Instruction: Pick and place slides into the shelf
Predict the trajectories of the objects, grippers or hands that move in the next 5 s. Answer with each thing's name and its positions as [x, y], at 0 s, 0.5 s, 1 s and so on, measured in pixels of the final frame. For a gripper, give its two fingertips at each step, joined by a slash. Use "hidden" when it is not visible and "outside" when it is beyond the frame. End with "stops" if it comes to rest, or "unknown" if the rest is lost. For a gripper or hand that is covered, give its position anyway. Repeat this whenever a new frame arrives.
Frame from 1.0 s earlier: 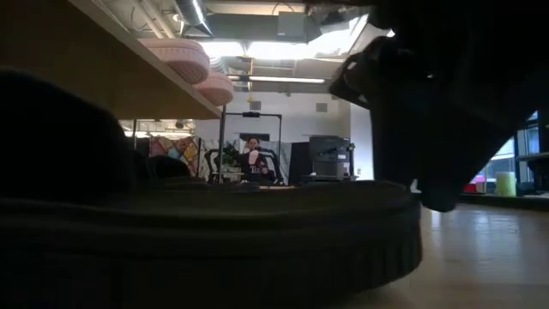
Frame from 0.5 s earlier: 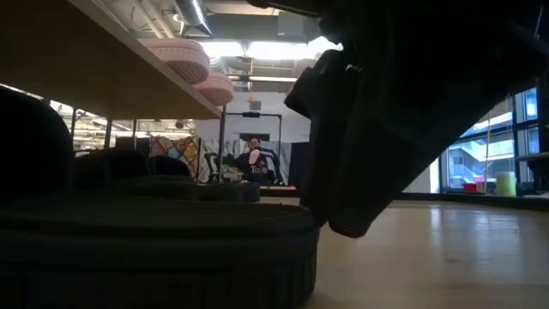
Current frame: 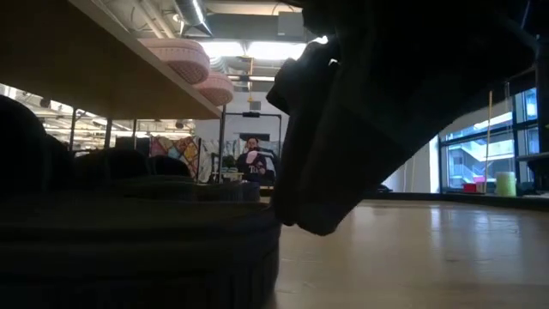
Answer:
black slide sandal: [118, 235] [92, 221] [90, 220] [83, 220] [60, 196] [52, 189] [51, 196] [51, 203] stops
robot's left gripper: [116, 119]/[128, 117] [116, 119]/[128, 117] [116, 119]/[128, 117] [116, 119]/[128, 117] [116, 119]/[128, 117] [116, 119]/[128, 117] [116, 119]/[128, 117] [117, 119]/[128, 117] [116, 119]/[128, 117] [120, 107]/[132, 103] [110, 87]/[124, 83]
robot's right gripper: [302, 226]/[276, 222] [213, 171]/[206, 179] [217, 176]/[211, 187] [216, 236]/[210, 239] [127, 177]/[139, 195] [111, 163]/[125, 181] [110, 53]/[124, 97] outside [358, 18]/[342, 37] [392, 49]/[382, 59] [414, 48]/[403, 57]

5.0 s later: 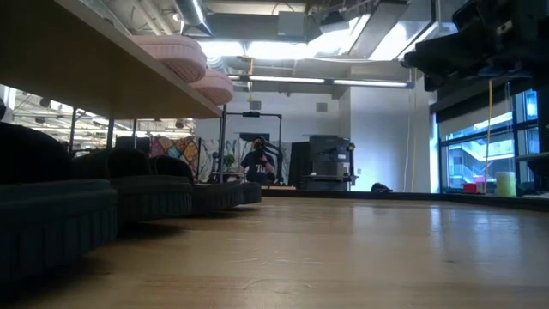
robot's left gripper: [110, 87]/[124, 83] [92, 102]/[111, 100] [88, 111]/[107, 110] stops
robot's right gripper: [414, 48]/[403, 57] [410, 62]/[402, 69] [414, 72]/[410, 79] [420, 75]/[418, 80] [424, 72]/[425, 77] [421, 81]/[422, 86] stops

